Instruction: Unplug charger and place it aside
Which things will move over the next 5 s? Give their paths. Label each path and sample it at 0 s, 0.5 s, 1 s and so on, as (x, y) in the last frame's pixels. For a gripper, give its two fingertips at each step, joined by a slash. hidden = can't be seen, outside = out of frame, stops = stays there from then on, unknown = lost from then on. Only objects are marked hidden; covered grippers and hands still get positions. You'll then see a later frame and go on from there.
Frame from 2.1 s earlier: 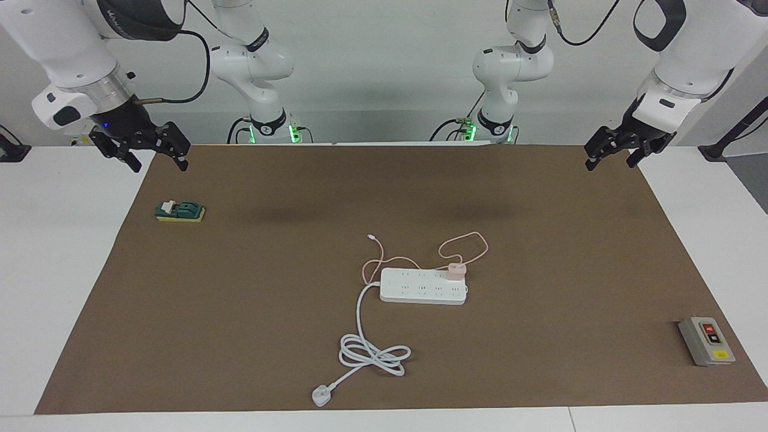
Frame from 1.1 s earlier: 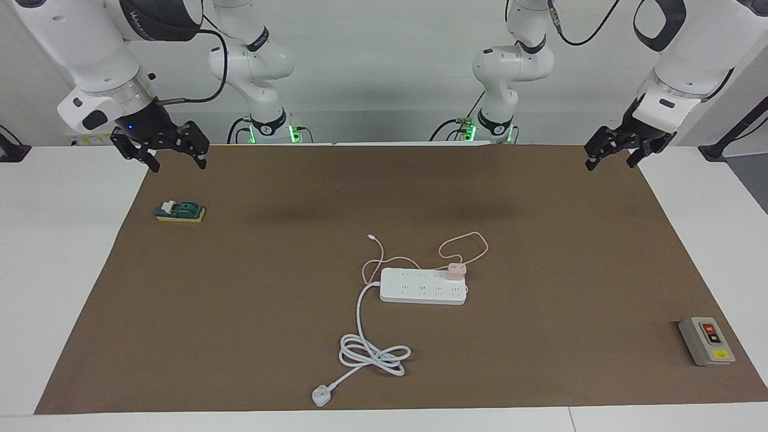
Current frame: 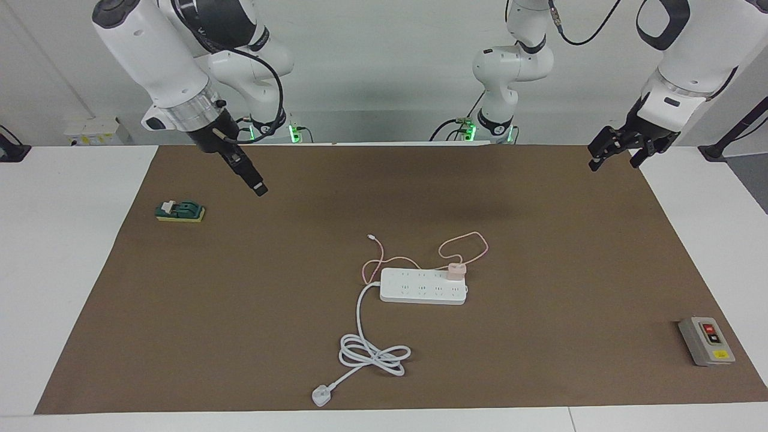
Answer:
robot's left gripper: (595, 167)/(633, 164) (565, 176)/(597, 183) (506, 163)/(520, 177) (507, 167)/(517, 182) (535, 197)/(561, 201) (544, 206)/(564, 196) (539, 218)/(543, 194) (497, 256)/(490, 226) (475, 261)/(467, 229) (467, 276)/(460, 244) (459, 283)/(453, 252)
robot's right gripper: (244, 171)/(263, 191) (303, 199)/(313, 228) (339, 212)/(348, 241) (370, 237)/(373, 268) (383, 253)/(381, 285) (388, 266)/(386, 298) (402, 261)/(402, 293) (400, 264)/(402, 294) (397, 267)/(399, 297) stops

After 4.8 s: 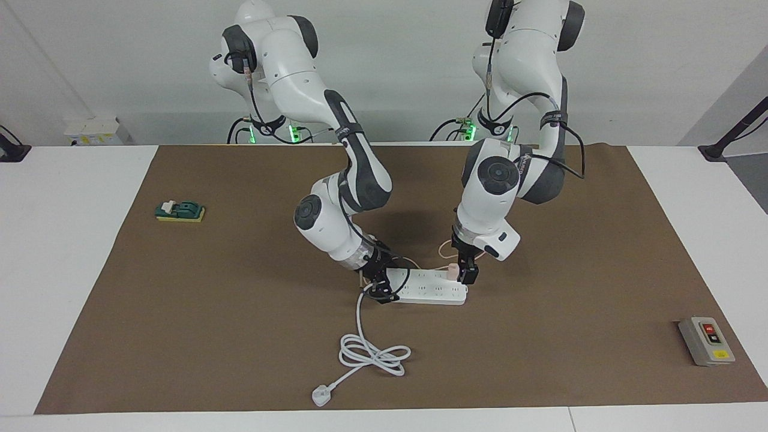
pink charger with cable: (456, 271) (456, 271) (456, 271) (456, 271) (456, 271) (456, 270) (468, 236) (485, 232) (531, 242) (566, 234) (576, 204)
robot's left gripper: (462, 280)/(456, 248) (459, 283)/(455, 253) (459, 280)/(455, 254) (458, 277)/(457, 267) (458, 277)/(457, 267) (458, 277)/(457, 267) (470, 240)/(471, 229) (482, 237)/(486, 227) (526, 245)/(534, 237) (563, 234)/(574, 231) (575, 207)/(585, 206)
robot's right gripper: (395, 270)/(396, 298) (395, 270)/(396, 298) (395, 270)/(396, 298) (395, 270)/(396, 298) (395, 270)/(396, 298) (395, 270)/(396, 298) (395, 270)/(396, 298) (395, 269)/(396, 299) (396, 265)/(397, 296) (373, 243)/(373, 274) (345, 220)/(344, 250)

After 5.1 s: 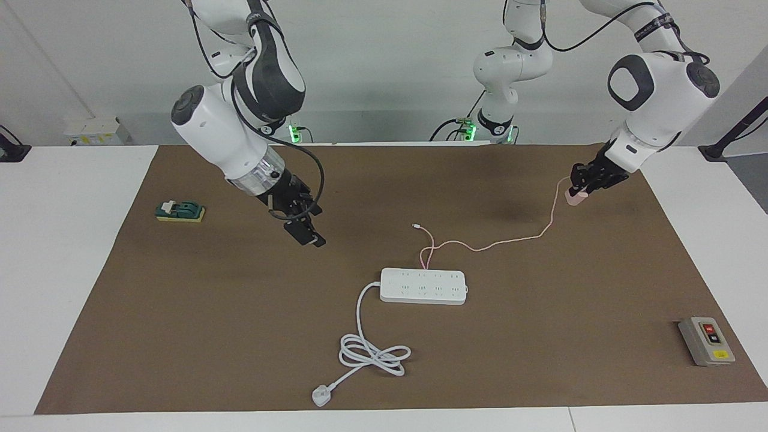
pink charger with cable: (577, 194) (545, 182) (533, 187) (532, 194) (536, 197) (539, 199) stops
robot's left gripper: (573, 193)/(583, 194) (541, 181)/(550, 182) (528, 188)/(538, 190) (527, 194)/(536, 196) (528, 193)/(548, 196) (539, 192)/(567, 195) (582, 178)/(613, 179) (611, 163)/(643, 159) (619, 156)/(651, 150) (614, 156)/(650, 152) (609, 166)/(646, 162)
robot's right gripper: (319, 214)/(322, 243) (233, 183)/(253, 201) (192, 187)/(230, 192) (188, 188)/(228, 188) (180, 188)/(221, 187) (163, 181)/(207, 179) (142, 174)/(185, 174) stops

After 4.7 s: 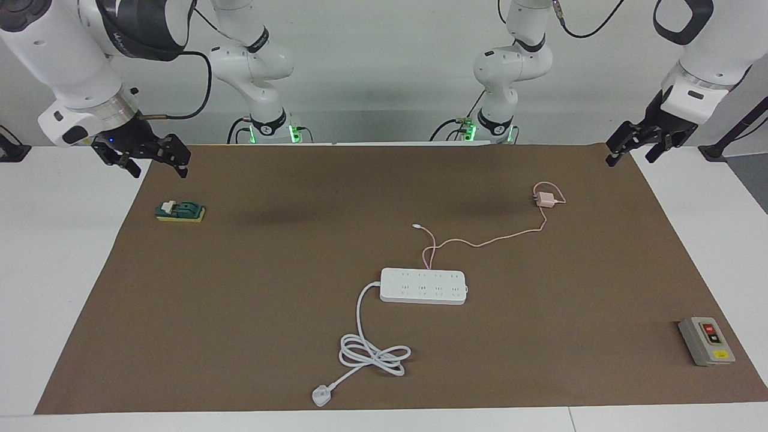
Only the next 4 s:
robot's left gripper: (612, 163)/(649, 159) (605, 168)/(641, 162) (597, 169)/(633, 164) (594, 167)/(630, 163) (583, 162)/(620, 160) stops

